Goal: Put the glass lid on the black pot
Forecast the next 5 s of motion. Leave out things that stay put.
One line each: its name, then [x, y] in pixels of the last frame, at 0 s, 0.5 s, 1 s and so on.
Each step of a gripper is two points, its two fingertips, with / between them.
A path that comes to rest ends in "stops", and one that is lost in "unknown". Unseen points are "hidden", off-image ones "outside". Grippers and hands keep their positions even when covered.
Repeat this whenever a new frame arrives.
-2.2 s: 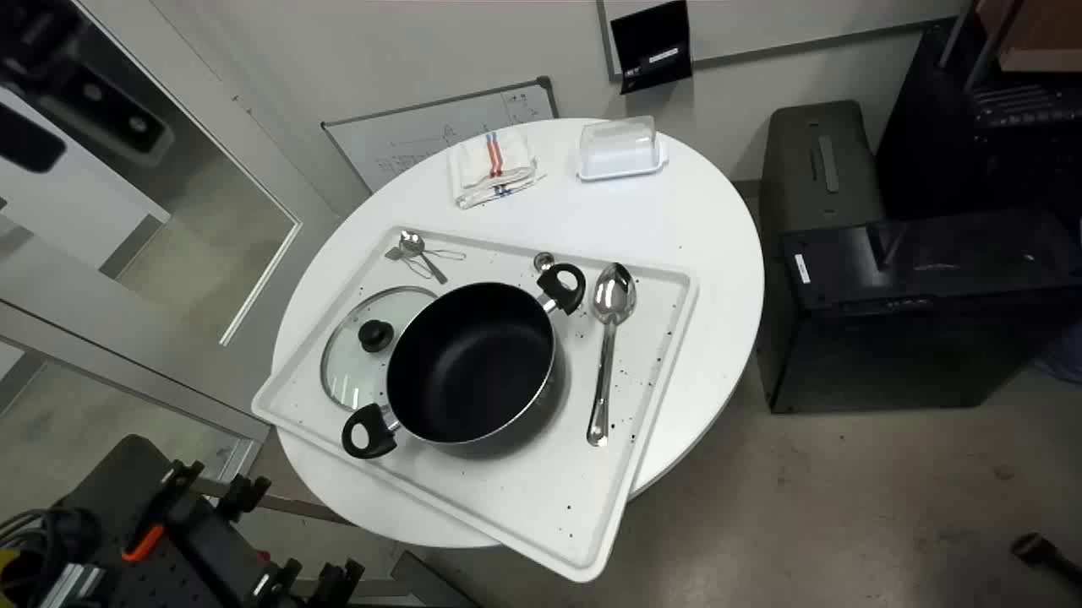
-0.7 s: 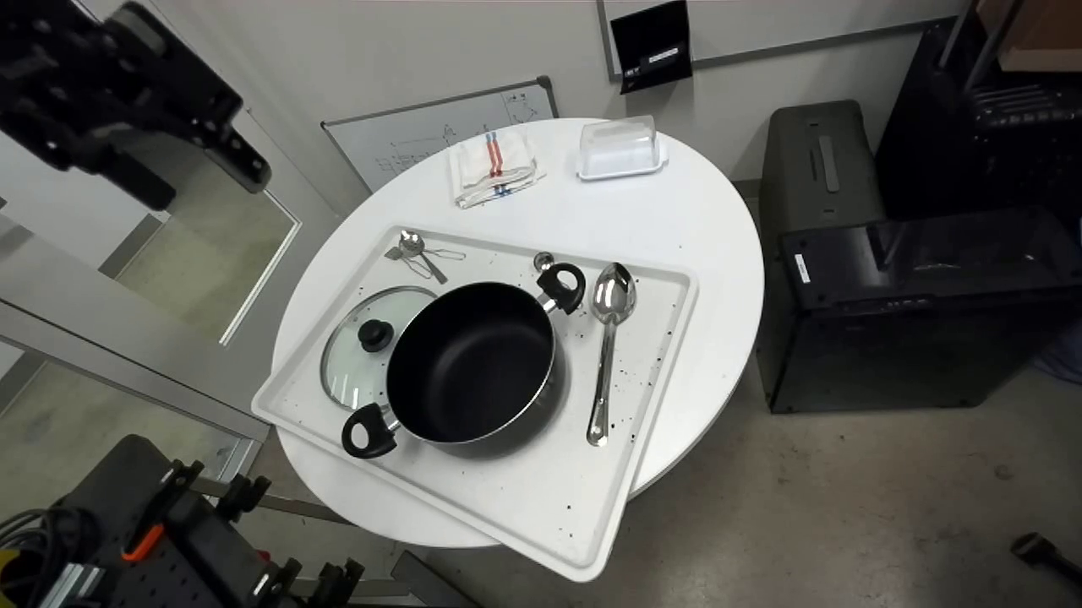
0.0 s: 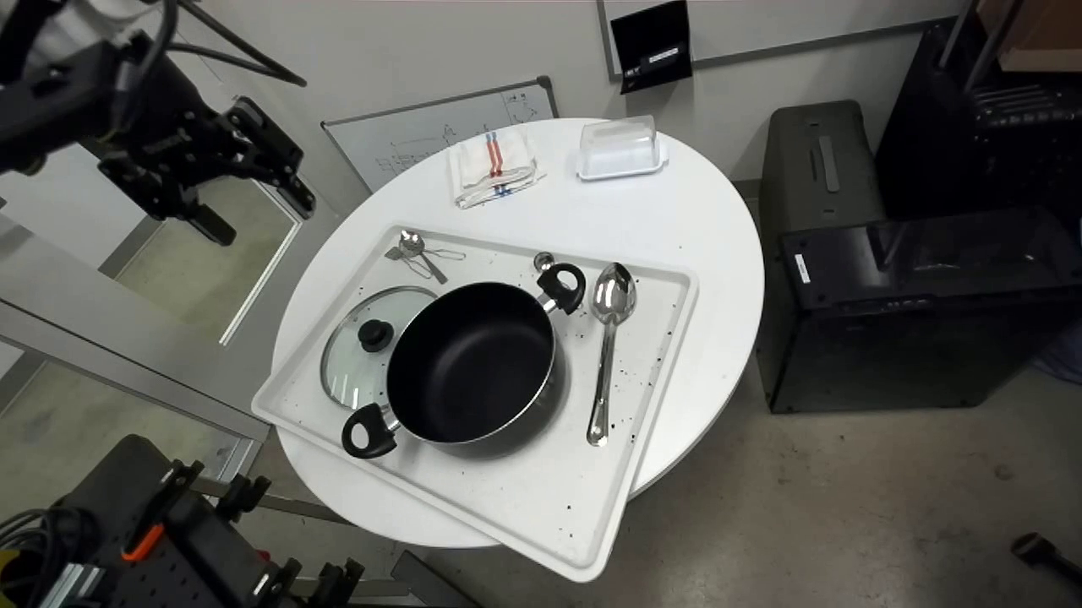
glass lid with black knob: [386, 348] [386, 348] [386, 348] [386, 348] [386, 348] [386, 348] [386, 348] [387, 346] [386, 339] [375, 321] [364, 302]
gripper: [314, 215]/[240, 241] [342, 238]/[277, 268] [363, 271]/[307, 305] [371, 294]/[323, 329] [387, 308]/[344, 342] [391, 322]/[350, 355] [394, 323]/[361, 350] [390, 326]/[369, 343] [387, 320]/[366, 338] [371, 300]/[350, 319] [357, 278]/[334, 299]

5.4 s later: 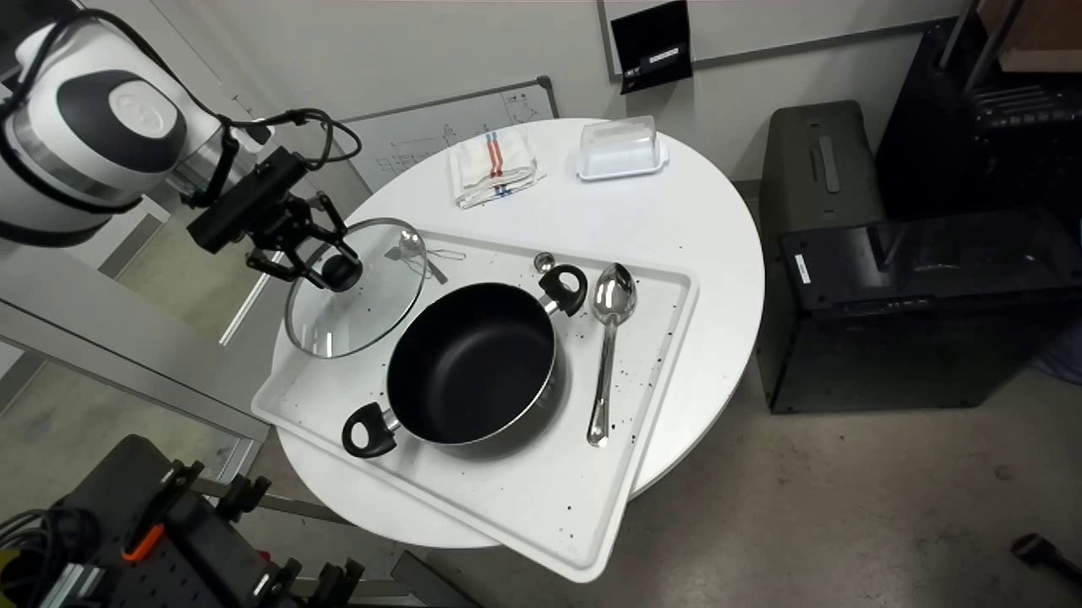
glass lid with black knob: [355, 287] [380, 289] [406, 301] [431, 326] [443, 342] [452, 349] [461, 356] stops
gripper: [357, 264]/[333, 285] [376, 260]/[351, 280] [411, 272]/[382, 290] [436, 303]/[404, 317] [449, 322]/[415, 333] [454, 328]/[421, 337] [465, 338]/[432, 345] [469, 346]/[437, 352] stops

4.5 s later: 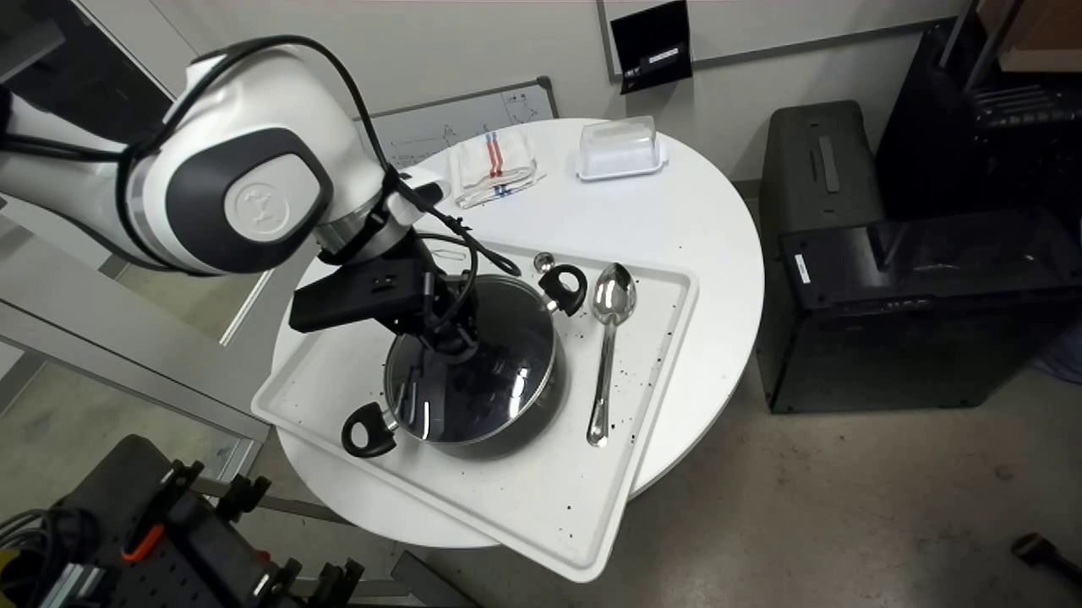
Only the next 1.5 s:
gripper: [475, 344]/[443, 350] [473, 341]/[441, 347] [469, 344]/[437, 349] [480, 329]/[426, 336]

